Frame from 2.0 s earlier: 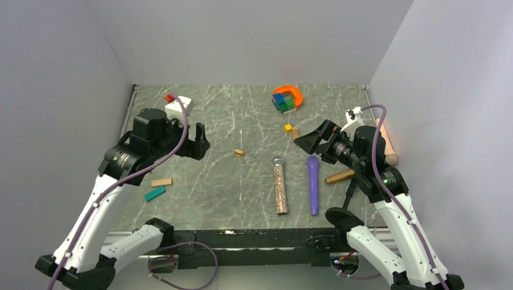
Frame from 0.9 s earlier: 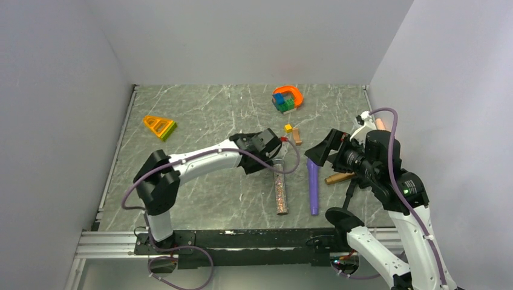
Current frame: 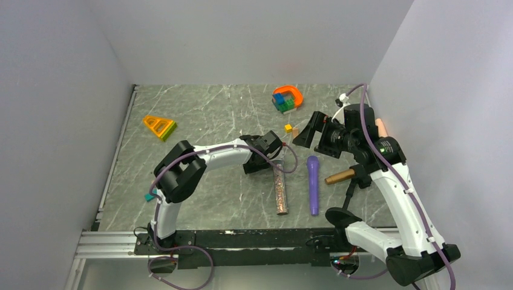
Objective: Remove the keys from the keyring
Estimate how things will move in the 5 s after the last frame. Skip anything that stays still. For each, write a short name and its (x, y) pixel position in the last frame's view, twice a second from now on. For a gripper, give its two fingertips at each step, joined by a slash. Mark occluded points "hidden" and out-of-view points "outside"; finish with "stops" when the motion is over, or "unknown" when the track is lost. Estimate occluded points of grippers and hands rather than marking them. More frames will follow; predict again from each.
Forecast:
keys on ring with yellow tag: hidden hidden hidden hidden (244, 154) hidden hidden (234, 131) (248, 125) (257, 116) (257, 102)
robot's left gripper: (240, 149)/(245, 166) (240, 147)/(244, 163) (239, 144)/(243, 156) (242, 151)/(242, 151) (243, 145)/(243, 145) (242, 128)/(242, 128) (238, 124)/(238, 124) (232, 120)/(232, 120) (247, 115)/(247, 115) (257, 106)/(257, 106) (256, 91)/(256, 91)
robot's right gripper: (294, 141)/(314, 148) (294, 133)/(315, 139) (293, 133)/(315, 138) (293, 134)/(314, 138) (293, 134)/(314, 138) (288, 129)/(308, 134) (282, 115)/(293, 120) (283, 113)/(283, 112) (283, 107)/(274, 105) (274, 108)/(263, 108) (271, 106)/(260, 106)

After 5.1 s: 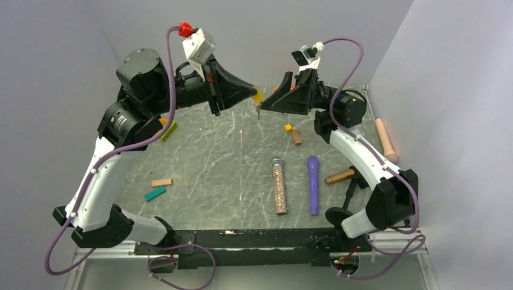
keys on ring with yellow tag: (257, 99) (259, 93) (260, 91) (259, 89) (257, 90) (254, 93) (254, 110) (264, 141) (269, 155) (265, 144) (262, 137)
robot's left gripper: (256, 89)/(256, 89) (257, 82)/(257, 82) (258, 81)/(258, 81) (255, 78)/(255, 78) (253, 82)/(253, 82) (251, 84)/(251, 84) (213, 99)/(223, 111) (220, 117)/(238, 129) (238, 111)/(241, 116) (248, 114)/(249, 116) (255, 121)/(255, 123)
robot's right gripper: (271, 105)/(260, 105) (268, 100)/(259, 101) (265, 97)/(259, 98) (263, 97)/(260, 98) (263, 96)/(260, 97) (260, 96)/(260, 96) (251, 103)/(251, 103) (267, 142)/(267, 142) (267, 150)/(267, 150) (262, 134)/(262, 134) (261, 129)/(261, 129)

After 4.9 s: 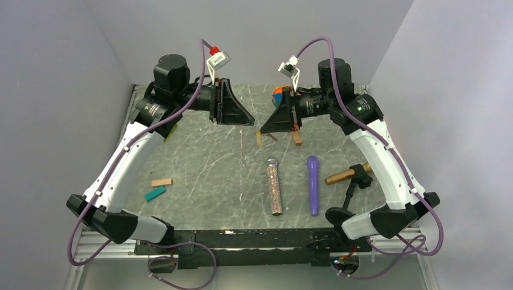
keys on ring with yellow tag: (262, 137) (262, 133) (261, 134) (261, 135) (262, 134) (264, 131) (262, 117) (259, 97) (261, 90) (266, 92) (274, 102)
robot's left gripper: (254, 120)/(254, 122) (255, 123)/(256, 126) (255, 118)/(257, 121) (261, 123)/(262, 125) (261, 120)/(263, 122) (262, 122)/(262, 122) (260, 102)/(260, 102) (259, 80)/(259, 80) (262, 73)/(262, 73) (269, 73)/(269, 73) (276, 83)/(276, 83)
robot's right gripper: (261, 129)/(261, 129) (260, 126)/(260, 126) (261, 125)/(261, 125) (261, 125)/(261, 125) (262, 126)/(262, 126) (263, 126)/(263, 126) (259, 107)/(259, 107) (258, 84)/(258, 84) (262, 76)/(262, 76) (270, 75)/(270, 75) (278, 84)/(278, 84)

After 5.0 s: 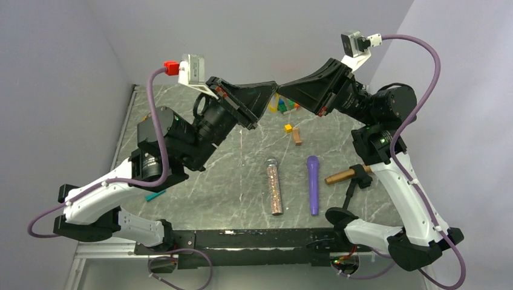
keys on ring with yellow tag: (274, 103) (277, 97) (275, 104) (261, 120) (256, 127) (258, 127) (253, 132) (253, 132) stops
robot's left gripper: (276, 84)/(276, 84) (254, 89)/(266, 92) (201, 106)/(221, 120) (219, 106)/(234, 116) (229, 109)/(235, 117) (237, 114)/(241, 119) (247, 117)/(250, 120) (250, 120)/(252, 121) (253, 121)/(253, 121) (252, 117)/(252, 117) (251, 116)/(251, 116)
robot's right gripper: (278, 85)/(278, 85) (279, 82)/(279, 82) (275, 98)/(275, 98) (261, 111)/(261, 111) (254, 116)/(254, 116) (254, 118)/(254, 118) (252, 122)/(252, 122) (253, 123)/(253, 123) (253, 123)/(253, 123) stops

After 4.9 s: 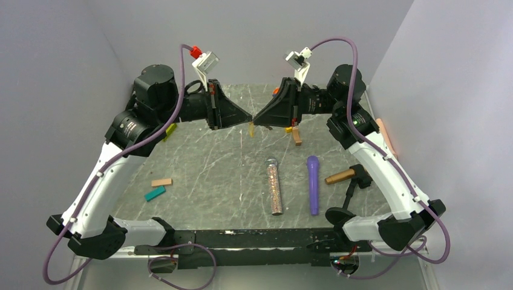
keys on ring with yellow tag: (255, 128) (255, 127) (253, 124) (249, 121) (250, 115) (254, 123) (257, 129) (259, 132) (259, 129) (258, 116) (254, 90)
robot's left gripper: (251, 116)/(251, 116) (251, 115)/(251, 115) (248, 111)/(248, 111) (244, 107)/(244, 107) (242, 99)/(247, 102) (228, 89)/(239, 101) (247, 108)/(252, 114) (250, 114)/(253, 118) (256, 119)/(256, 119) (256, 105)/(256, 105) (252, 74)/(252, 74)
robot's right gripper: (254, 121)/(253, 119) (253, 120)/(253, 119) (252, 114)/(252, 114) (249, 108)/(249, 108) (249, 102)/(248, 102) (252, 113)/(252, 113) (256, 119)/(256, 119) (256, 120)/(256, 120) (256, 120)/(256, 120) (256, 106)/(256, 106) (252, 76)/(252, 76)

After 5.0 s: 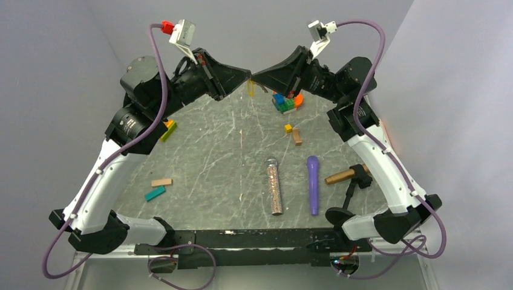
keys on ring with yellow tag: (253, 88) (248, 87) (247, 94) (258, 109) hidden (262, 141) (260, 137) (257, 133) (254, 131) (253, 132) (253, 140)
robot's left gripper: (251, 73)/(251, 73) (243, 72)/(243, 72) (236, 81)/(238, 80) (202, 83)/(219, 84) (202, 107)/(226, 112) (213, 119)/(232, 126) (239, 120)/(247, 126) (247, 120)/(252, 124) (252, 120)/(254, 121) stops
robot's right gripper: (252, 75)/(252, 75) (248, 72)/(248, 72) (246, 79)/(246, 79) (259, 97)/(259, 97) (279, 121)/(279, 121) (265, 133)/(266, 133) (261, 126)/(261, 126) (259, 121)/(259, 120) stops

